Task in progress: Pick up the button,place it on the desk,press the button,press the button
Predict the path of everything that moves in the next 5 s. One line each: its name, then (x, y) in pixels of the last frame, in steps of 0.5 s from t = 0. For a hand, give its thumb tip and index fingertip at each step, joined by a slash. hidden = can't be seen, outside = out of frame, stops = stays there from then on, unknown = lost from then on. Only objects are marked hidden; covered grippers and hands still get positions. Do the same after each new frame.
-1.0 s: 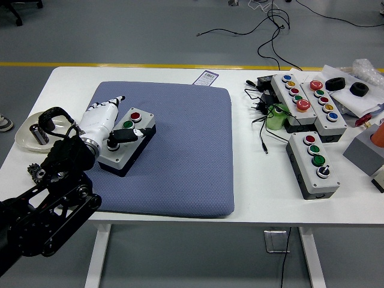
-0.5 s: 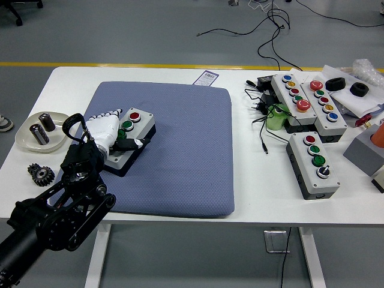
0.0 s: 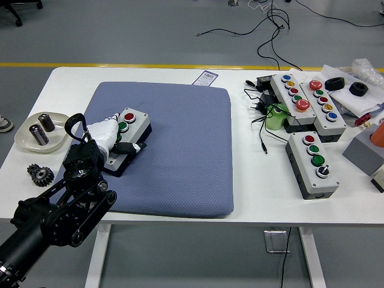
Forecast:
grey push-button control box: (122, 142) (119, 138) (130, 129) (153, 138) (156, 163) (141, 156) (129, 157) (123, 158) stops
white five-fingered robot hand: (145, 145)/(119, 115) (137, 133)/(110, 109) (147, 131)/(129, 104) (167, 150)/(165, 115) (166, 178)/(174, 142) (153, 171)/(158, 135) (141, 172)/(146, 136) (135, 174)/(139, 137) (136, 162)/(139, 117) (139, 134)/(131, 84) (139, 134)/(127, 112)

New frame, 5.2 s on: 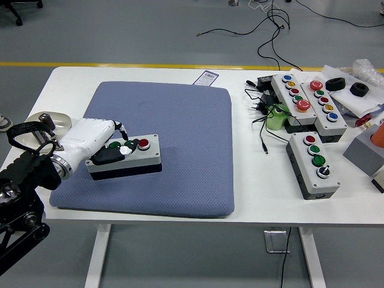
white five-fingered robot hand: (137, 141)/(127, 139) (141, 147)/(132, 143) (147, 144)/(137, 138) (153, 137)/(143, 131) (151, 148)/(143, 142) (151, 128)/(143, 122) (121, 84)/(115, 65) (67, 87)/(81, 64) (52, 91)/(68, 71) (48, 91)/(62, 75) (47, 92)/(61, 75)

